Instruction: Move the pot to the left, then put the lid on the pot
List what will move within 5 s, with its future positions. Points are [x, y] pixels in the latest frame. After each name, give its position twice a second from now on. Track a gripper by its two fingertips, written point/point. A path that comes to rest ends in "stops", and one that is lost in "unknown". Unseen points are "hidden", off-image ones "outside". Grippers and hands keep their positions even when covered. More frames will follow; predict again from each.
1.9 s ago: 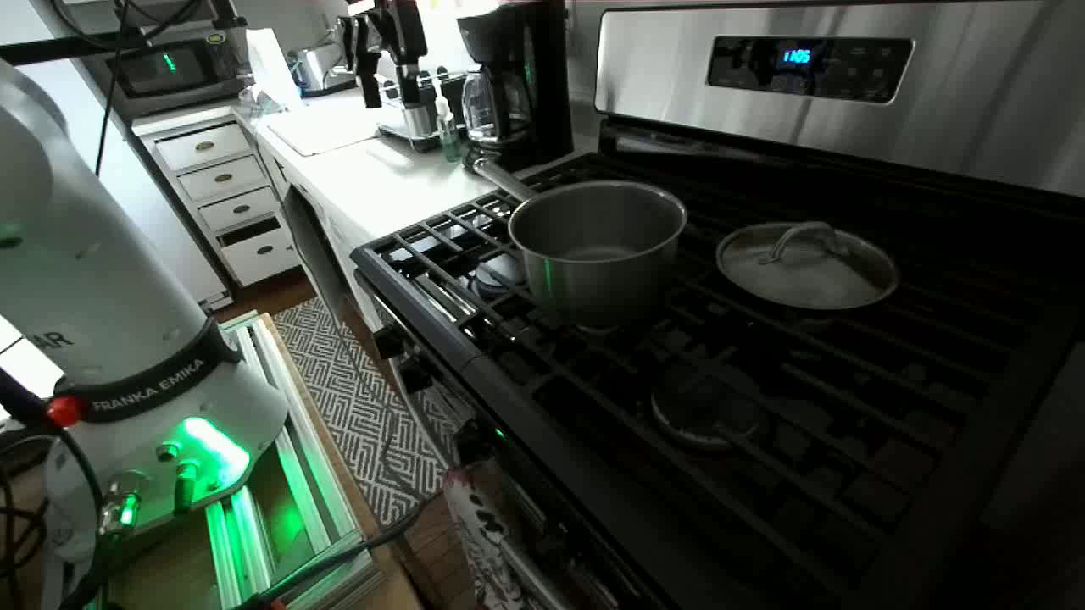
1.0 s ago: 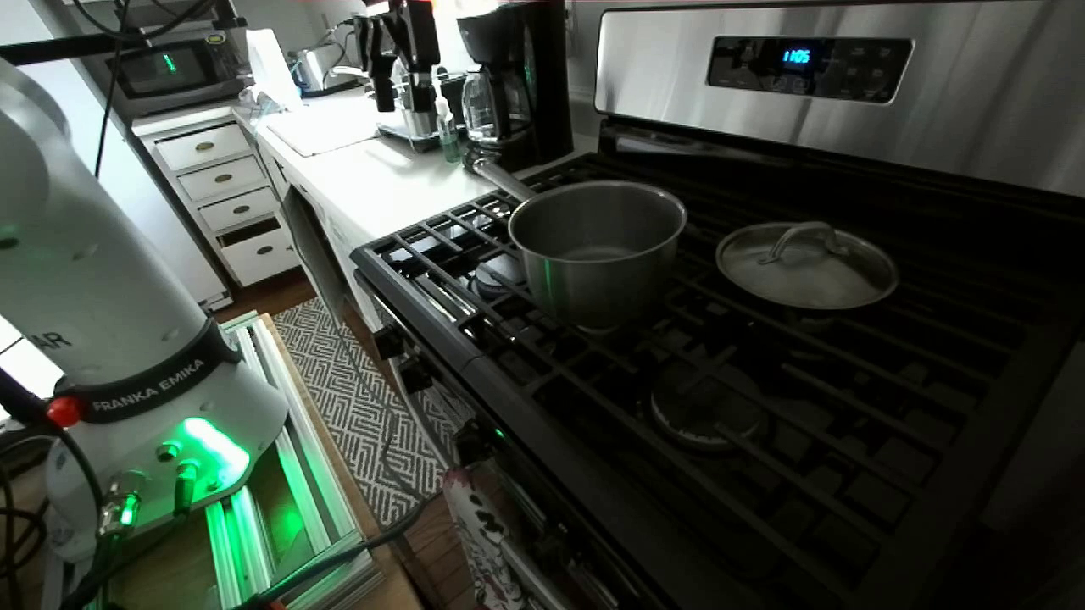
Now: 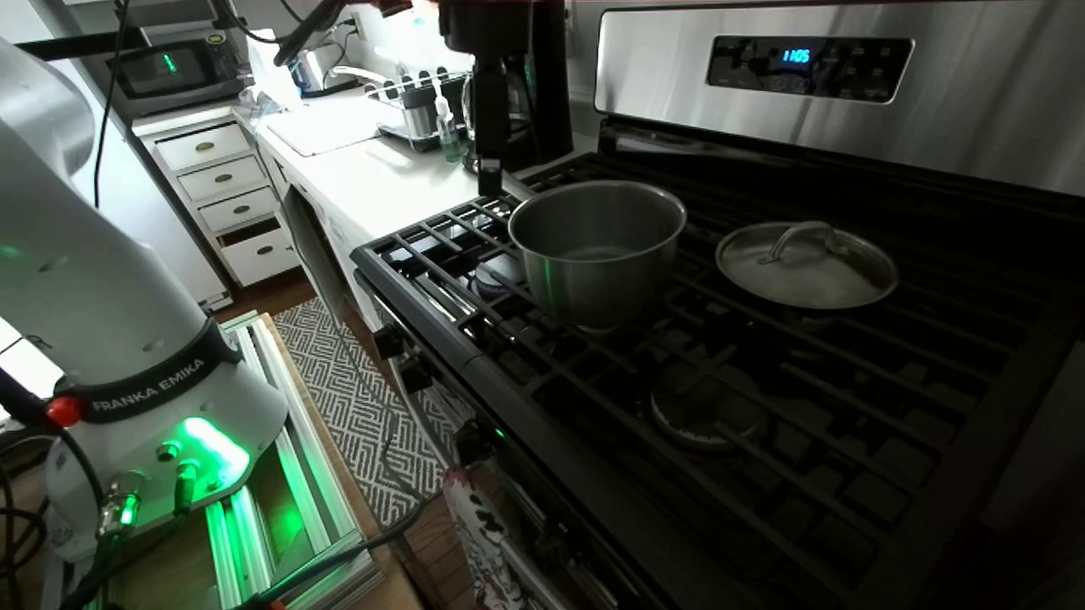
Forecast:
steel saucepan: [595, 247] [595, 247] [595, 247] [595, 247] [595, 247] [596, 248] [597, 249] [598, 247] [597, 237] [586, 232] [555, 230]
gripper: [492, 196]/[490, 169] [497, 216]/[500, 186] [497, 216]/[500, 186] [499, 230]/[508, 196] [502, 252]/[523, 211] [512, 272]/[542, 227] [527, 283]/[560, 240] [544, 289]/[562, 268] [556, 284]/[559, 281] [553, 281]/[555, 279] [534, 279]/[535, 277]

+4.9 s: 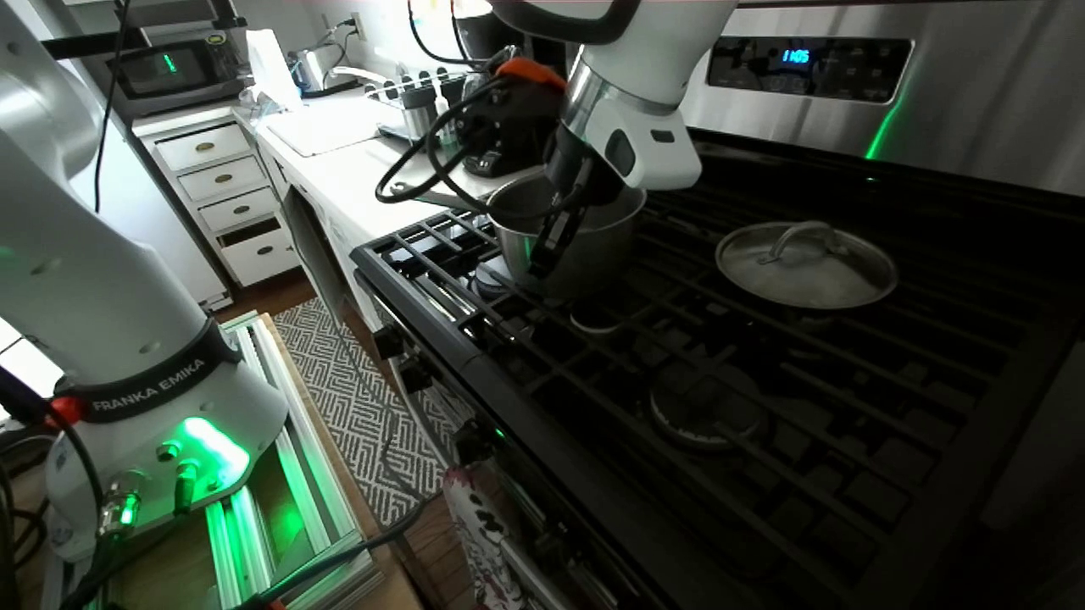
steel saucepan: [561, 230] [519, 230] [502, 229] [499, 226] [492, 222] [480, 218] [469, 214] stops
gripper: [536, 279]/[538, 276] [508, 279]/[508, 277] [491, 273]/[492, 271] [491, 272]/[491, 270] [478, 262]/[479, 260] [464, 259]/[466, 257] [438, 254]/[439, 252] [437, 251]/[438, 249] [434, 256]/[438, 252] [421, 271]/[441, 248] [433, 251]/[463, 214]

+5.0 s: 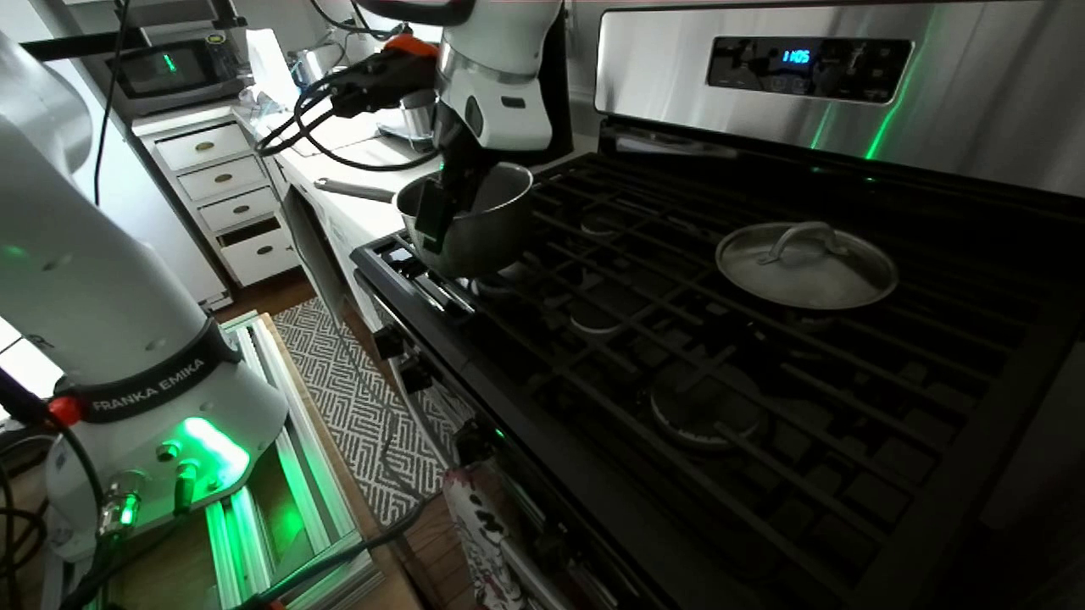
gripper: [433, 251]/[463, 214] [459, 186]/[487, 144] [458, 194]/[486, 152] [567, 161]/[588, 114] [708, 155]/[702, 119] [759, 189]/[746, 155] [761, 188]/[747, 154] [767, 196]/[751, 164] [793, 201]/[767, 174] [809, 224]/[774, 197] [813, 249]/[779, 225]

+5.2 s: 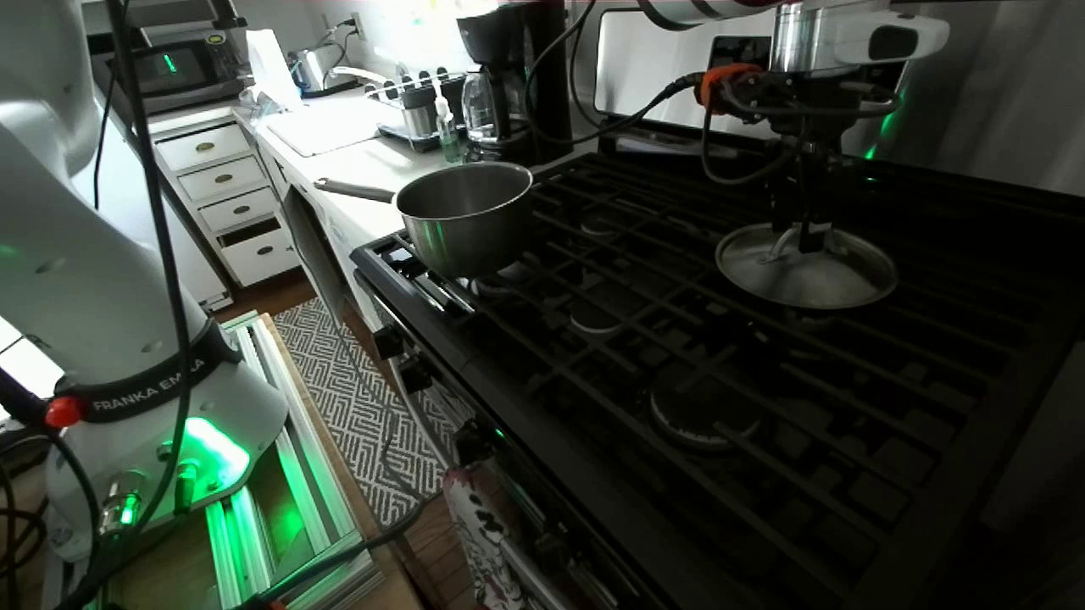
steel pot lid: [807, 264] [810, 266] [813, 269] [814, 271] [815, 272] [806, 264] [784, 244] [761, 224] [707, 217] [673, 207] [639, 194]
gripper: [810, 252]/[783, 234] [803, 250]/[797, 246] [807, 253]/[800, 249] [819, 261]/[795, 244] [820, 261]/[809, 254] [816, 262]/[811, 259] [817, 244]/[811, 241] [777, 212]/[771, 210] [700, 203]/[695, 201] [690, 201]/[685, 199] [623, 172]/[618, 170]

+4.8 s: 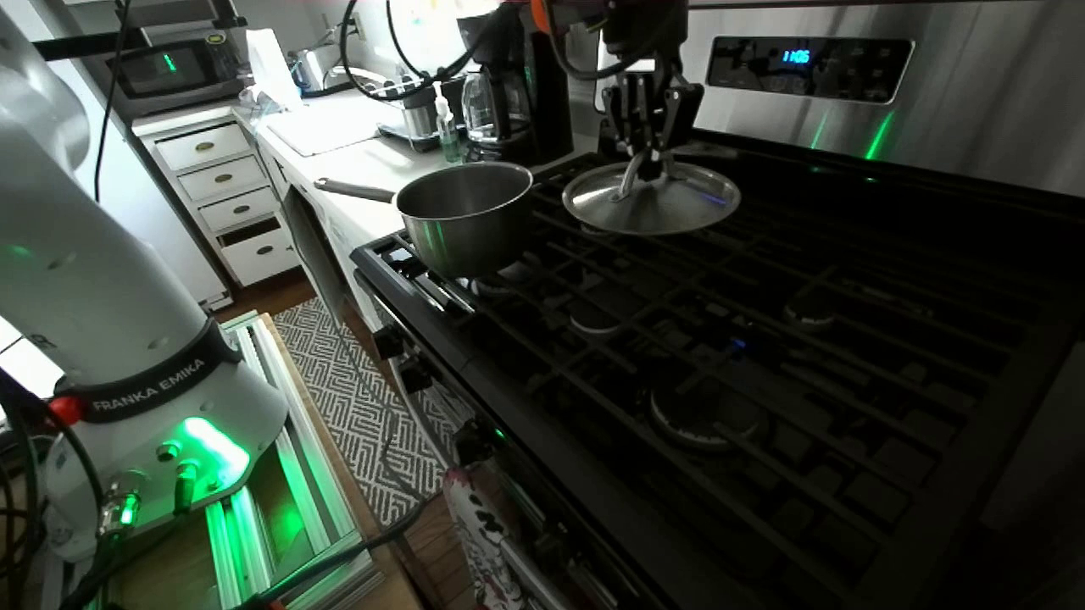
steel pot lid: [651, 197] [620, 191] [614, 190] [614, 190] [613, 189] [608, 159] [557, 139] [498, 139] [451, 143] [435, 147] [429, 149]
gripper: [656, 183]/[650, 182] [615, 172]/[610, 171] [615, 176]/[610, 175] [615, 176]/[610, 175] [615, 177]/[610, 175] [607, 148]/[602, 147] [568, 117]/[563, 117] [495, 121]/[491, 122] [449, 127]/[446, 128] [434, 131]/[431, 132] [427, 132]/[424, 133]

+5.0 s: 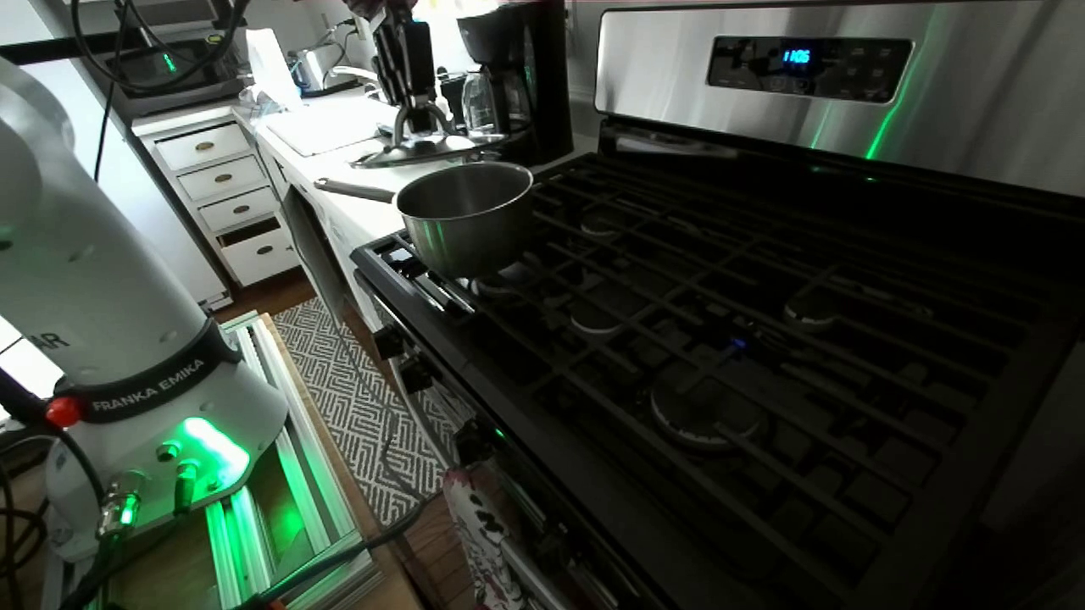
steel pot lid: [429, 149] [434, 151] [454, 159] [463, 169] [461, 185] stops
gripper: [427, 132]/[424, 133] [431, 136]/[429, 137] [454, 144]/[451, 145] [463, 154]/[460, 154] [461, 169]/[457, 170] [466, 175]/[463, 175] [467, 174]/[464, 174] [466, 174]/[463, 174] [463, 176]/[459, 176] [464, 177]/[457, 177] [477, 163]/[450, 163]

